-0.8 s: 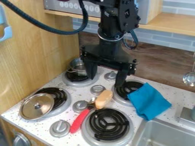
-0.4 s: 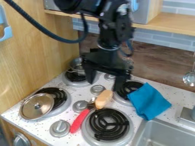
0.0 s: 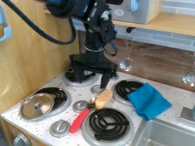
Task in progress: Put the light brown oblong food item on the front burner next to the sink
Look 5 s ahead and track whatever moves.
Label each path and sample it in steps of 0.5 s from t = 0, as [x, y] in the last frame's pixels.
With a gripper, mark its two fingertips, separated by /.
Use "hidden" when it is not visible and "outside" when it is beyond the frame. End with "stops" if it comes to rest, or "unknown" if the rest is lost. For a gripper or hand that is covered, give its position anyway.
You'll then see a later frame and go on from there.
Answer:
light brown oblong bread: [104, 99] [104, 99] [104, 99] [104, 99] [104, 99] [104, 99] [103, 100] [102, 98] [100, 97] [99, 104] [97, 117]
black robot gripper: [80, 83]/[102, 89] [83, 91]/[104, 96] [85, 98]/[105, 103] [85, 101]/[104, 105] [87, 102]/[106, 106] [89, 102]/[108, 106] [92, 107]/[109, 107] [93, 105]/[107, 105] [93, 103]/[106, 104] [92, 110]/[105, 111] [90, 122]/[103, 125]

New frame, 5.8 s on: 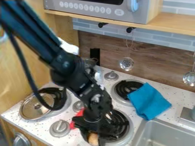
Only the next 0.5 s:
light brown oblong bread: [94, 137] [102, 126]
black robot gripper: [87, 142]/[101, 145] [93, 132]/[110, 135]

